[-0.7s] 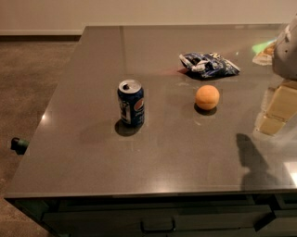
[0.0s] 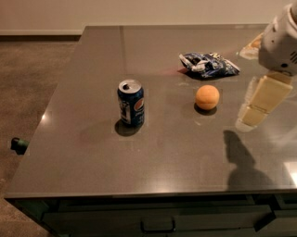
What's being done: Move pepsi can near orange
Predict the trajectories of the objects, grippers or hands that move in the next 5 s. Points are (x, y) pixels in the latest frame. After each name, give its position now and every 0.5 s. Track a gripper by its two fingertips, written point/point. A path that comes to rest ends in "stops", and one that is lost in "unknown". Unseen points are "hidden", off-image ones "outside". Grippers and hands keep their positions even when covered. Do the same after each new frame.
blue pepsi can: (131, 104) (131, 104) (131, 104) (131, 104) (131, 104) (131, 104) (131, 104) (133, 102) (137, 99) (152, 93) (163, 92)
robot gripper: (242, 128)/(242, 112) (208, 123)/(210, 108) (177, 119)/(180, 104) (151, 119)/(154, 102) (132, 122)/(136, 101) (123, 122)/(129, 100) (114, 122)/(122, 100) (118, 115)/(126, 97) (127, 104)/(133, 93) (142, 98)/(147, 87) (153, 96)/(157, 86)

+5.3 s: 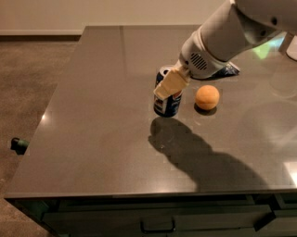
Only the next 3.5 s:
blue pepsi can: (168, 91) (167, 91) (165, 91) (166, 91) (172, 90) (176, 90) (179, 88) (181, 87)
robot gripper: (159, 95)/(162, 85) (157, 96)/(161, 85) (156, 96)/(160, 85) (157, 96)/(161, 85) (164, 94)/(167, 83) (168, 93)/(171, 82) (171, 92)/(174, 81) (174, 90)/(176, 80)

